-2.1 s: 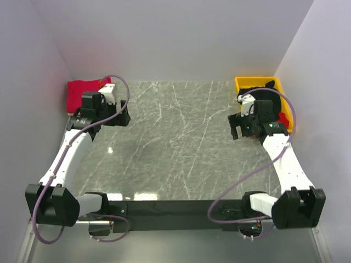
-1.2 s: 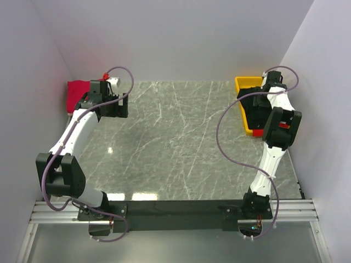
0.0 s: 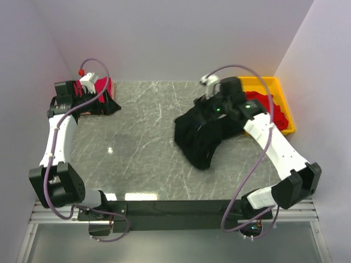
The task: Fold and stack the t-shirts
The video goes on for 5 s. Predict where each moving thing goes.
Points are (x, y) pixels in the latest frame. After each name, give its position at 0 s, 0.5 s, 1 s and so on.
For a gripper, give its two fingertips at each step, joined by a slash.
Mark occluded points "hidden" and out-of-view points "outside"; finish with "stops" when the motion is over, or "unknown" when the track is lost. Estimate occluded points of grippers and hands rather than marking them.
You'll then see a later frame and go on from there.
black t-shirt: (206, 130) (200, 139) (196, 144) (177, 142) (165, 143) (167, 142) (169, 140) (168, 145) stops
robot's left gripper: (107, 106)/(120, 107) (152, 136)/(160, 148) (173, 157)/(176, 162) (138, 150)/(139, 151) (154, 148)/(160, 157) (164, 158)/(167, 160) (131, 137)/(131, 137) (100, 149)/(102, 149) (133, 125)/(138, 132) (151, 134)/(155, 140) (153, 141)/(153, 141)
robot's right gripper: (195, 116)/(208, 107) (219, 122)/(231, 118) (217, 134)/(227, 133) (192, 143)/(200, 142) (196, 138)/(206, 135) (207, 144)/(212, 142) (229, 147)/(229, 147) (231, 153)/(231, 153) (227, 152)/(234, 146) (232, 153)/(238, 149) (234, 153)/(241, 149)

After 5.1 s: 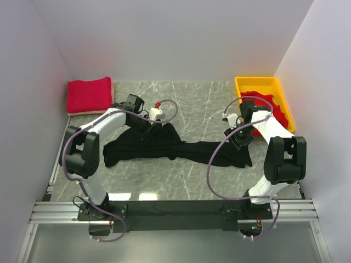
black t-shirt: (169, 146) (169, 146) (169, 146) (167, 144) (160, 137) (155, 134) stops
robot's left gripper: (153, 141)/(153, 141) (148, 135)/(149, 139) (162, 134)/(163, 139) (161, 142)/(161, 142) (133, 89)/(133, 89) (126, 89)/(126, 89) (125, 91)/(125, 91) (124, 92)/(124, 92) (121, 92)/(121, 92) (120, 94)/(120, 94) (116, 95)/(116, 95)
robot's right gripper: (234, 153)/(241, 149) (235, 153)/(241, 149) (235, 153)/(242, 149) (236, 154)/(243, 149) (235, 150)/(243, 144) (231, 140)/(240, 134) (225, 148)/(231, 143) (222, 156)/(227, 149) (226, 150)/(226, 150) (223, 152)/(226, 148) (226, 153)/(226, 153)

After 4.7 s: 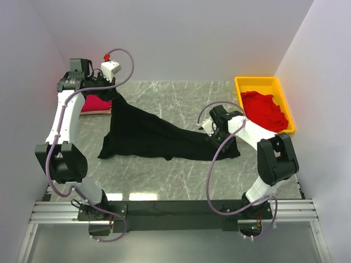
black t-shirt: (155, 136) (154, 135) (160, 115) (159, 108) (175, 129) (166, 139) (171, 130) (171, 129) (171, 129) (171, 133) (170, 140)
robot's left gripper: (119, 95)/(119, 95) (113, 94)/(113, 94) (98, 65)/(98, 65) (62, 67)/(62, 67) (25, 57)/(25, 57) (91, 56)/(91, 56) (117, 61)/(128, 64) (109, 77)/(121, 81) (117, 139)/(125, 143) (111, 155)/(116, 159) (107, 138)/(114, 142)
robot's right gripper: (222, 152)/(225, 149) (228, 146)/(228, 146) (245, 92)/(245, 92) (292, 91)/(292, 91) (329, 79)/(329, 79) (245, 71)/(245, 71) (226, 77)/(232, 73) (223, 112)/(226, 109) (223, 141)/(225, 140) (225, 152)/(226, 151) (223, 145)/(224, 144)

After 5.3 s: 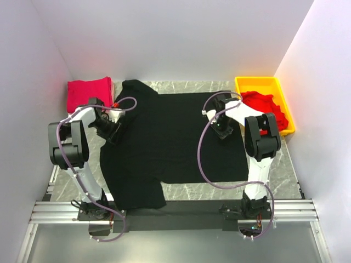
black t-shirt: (169, 144) (171, 152) (172, 152) (173, 152) (173, 152) (171, 151) stops
robot's left gripper: (111, 140)/(117, 143) (105, 164)/(110, 168) (125, 86)/(133, 91) (147, 90)/(158, 94) (148, 100)/(152, 101) (136, 96)/(136, 96) (125, 136)/(127, 136) (113, 105)/(123, 107) (124, 114)/(133, 117) (121, 108)/(131, 110) (120, 107)/(129, 109)
robot's right gripper: (221, 144)/(222, 144) (225, 166)/(226, 165) (221, 135)/(222, 134) (223, 135)/(224, 135) (223, 135)/(224, 134) (223, 136)/(224, 136) (223, 137)/(224, 137) (217, 120)/(218, 119) (215, 110)/(217, 109) (211, 104)/(216, 103) (212, 108)/(215, 107)

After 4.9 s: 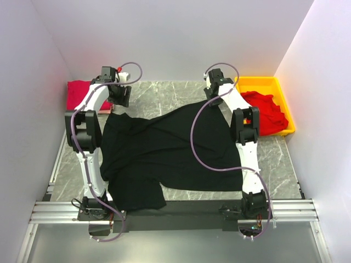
robot's left gripper: (119, 104)/(129, 106) (123, 114)/(130, 116) (126, 112)/(126, 112) (117, 137)/(117, 137) (103, 133)/(109, 137) (125, 138)/(130, 141) (129, 142)/(131, 143) (129, 130)/(129, 130) (129, 120)/(129, 120) (128, 119)/(128, 119) (127, 104)/(127, 104)
robot's right gripper: (211, 107)/(215, 106) (212, 109)/(215, 107) (212, 109)/(216, 107) (212, 109)/(215, 108) (213, 110)/(216, 108) (215, 109)/(215, 109) (215, 108)/(215, 108) (223, 110)/(223, 110) (215, 102)/(219, 99) (213, 113)/(215, 112) (231, 122)/(231, 122)

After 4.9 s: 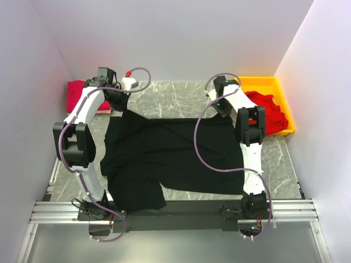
black t-shirt: (171, 156) (173, 149) (172, 150) (172, 150) (171, 149) (171, 148) (170, 147) (169, 147) (169, 144) (169, 138) (169, 138)
robot's left gripper: (127, 110)/(127, 110) (146, 82)/(146, 82) (135, 78)/(142, 82) (137, 100)/(138, 100) (133, 102)/(134, 102) (126, 90)/(134, 91) (118, 90)/(128, 93) (127, 111)/(132, 111) (126, 109)/(131, 109) (124, 102)/(133, 103) (121, 124)/(127, 127)
robot's right gripper: (226, 121)/(226, 121) (234, 119)/(234, 119) (230, 118)/(230, 118) (229, 114)/(229, 114) (230, 115)/(230, 115) (228, 115)/(228, 115) (224, 108)/(224, 108) (222, 115)/(222, 115) (224, 114)/(224, 114) (219, 98)/(219, 98) (217, 120)/(218, 119)

